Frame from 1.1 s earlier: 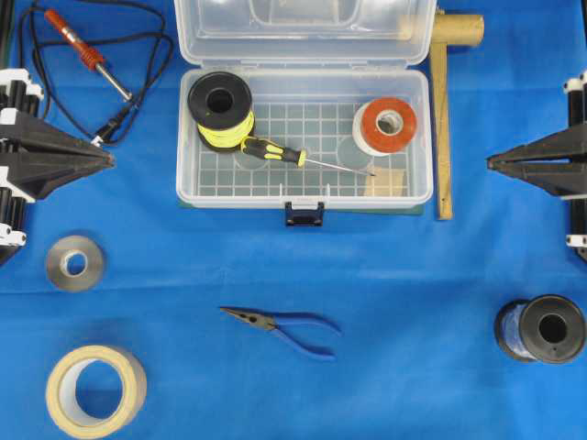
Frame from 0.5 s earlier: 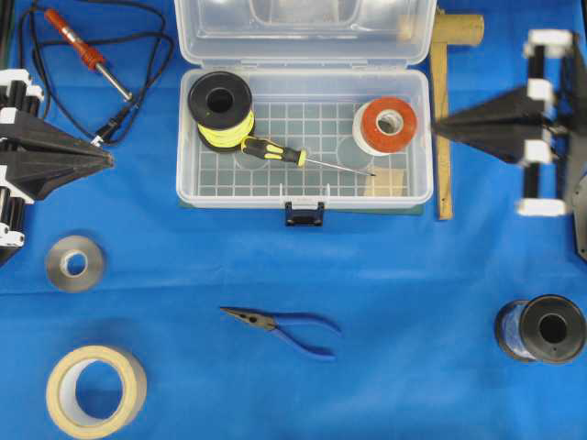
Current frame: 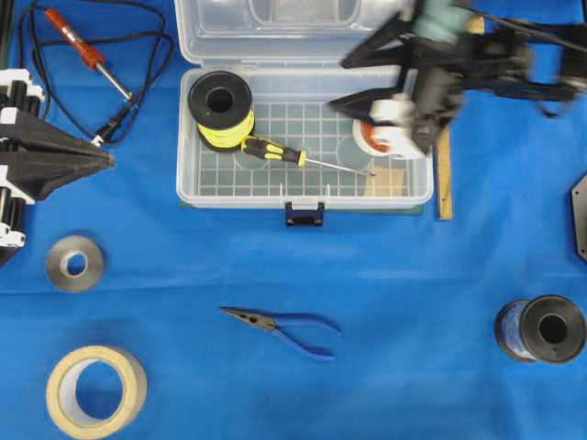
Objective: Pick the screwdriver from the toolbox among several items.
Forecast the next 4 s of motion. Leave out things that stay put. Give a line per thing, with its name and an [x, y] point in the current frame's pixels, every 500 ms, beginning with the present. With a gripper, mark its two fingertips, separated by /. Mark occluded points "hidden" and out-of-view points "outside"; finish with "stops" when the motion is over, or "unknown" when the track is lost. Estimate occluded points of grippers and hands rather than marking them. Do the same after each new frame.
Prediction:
yellow and black screwdriver: [306, 159] [306, 159] [312, 155] [317, 151] [321, 182] [300, 274] [299, 294] stops
robot's right gripper: [330, 109]/[349, 61] [289, 143]/[317, 107] [287, 166]/[314, 134] [294, 155]/[306, 141] [299, 189]/[311, 170] [267, 301]/[277, 280] [274, 303]/[283, 284] [280, 279]/[304, 223] [417, 240]/[431, 175]

